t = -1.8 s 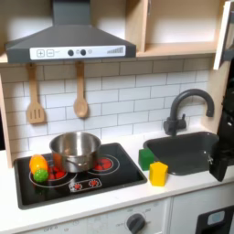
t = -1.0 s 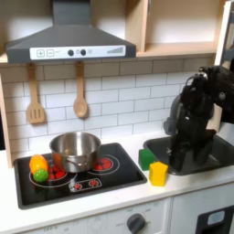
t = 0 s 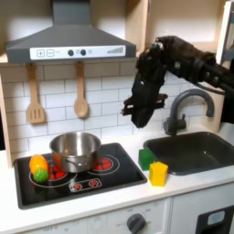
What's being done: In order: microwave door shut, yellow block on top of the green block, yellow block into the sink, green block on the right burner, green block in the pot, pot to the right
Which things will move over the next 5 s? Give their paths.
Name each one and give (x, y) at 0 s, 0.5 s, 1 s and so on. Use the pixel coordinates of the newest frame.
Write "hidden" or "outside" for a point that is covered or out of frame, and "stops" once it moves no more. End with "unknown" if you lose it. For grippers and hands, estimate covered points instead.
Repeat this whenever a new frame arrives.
gripper: (139, 121) (130, 97) (126, 79) (115, 65) (104, 59) (97, 54) (91, 53) (86, 52) stops

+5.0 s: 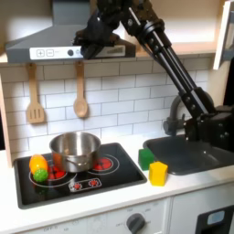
white microwave door: (227, 34) (227, 34) (227, 34) (227, 34) (227, 34) (227, 34) (227, 34) (227, 34) (227, 34) (227, 34) (222, 33)
gripper: (87, 51) (92, 59) (111, 64) (129, 72) (151, 91) (171, 102) (198, 105) (223, 110) outside outside (222, 93)

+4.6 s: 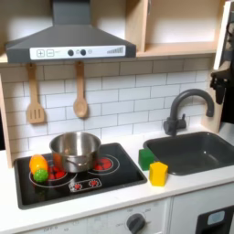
white microwave door: (227, 34) (221, 33) (214, 31) (207, 29) (200, 27) (196, 26) (192, 25) stops
gripper: outside (219, 92) (209, 88) (198, 84) (185, 79) (175, 75) (171, 73) (167, 72) (167, 78) (167, 84) (160, 99)

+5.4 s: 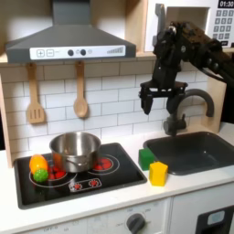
gripper: (158, 108) (159, 108) (154, 115) (150, 126) (153, 133) (156, 144) (164, 155) (166, 160) (166, 166) (163, 170) (163, 173)

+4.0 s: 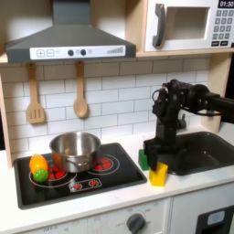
yellow block: (158, 174) (159, 174) (160, 174) (160, 174) (162, 174) (163, 172) (158, 158) (150, 145) (138, 140) (124, 136) (108, 133)
gripper: (166, 166) (163, 170) (163, 173) (163, 176) (162, 176) (164, 175) (160, 155) (149, 145) (136, 140) (121, 135) (105, 133)

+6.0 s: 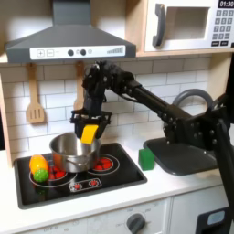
yellow block: (89, 134) (85, 137) (80, 143) (74, 152) stops
gripper: (86, 134) (83, 135) (80, 139) (79, 140) (78, 142) (79, 144) (80, 148) (77, 148) (75, 148) (74, 149) (75, 151)

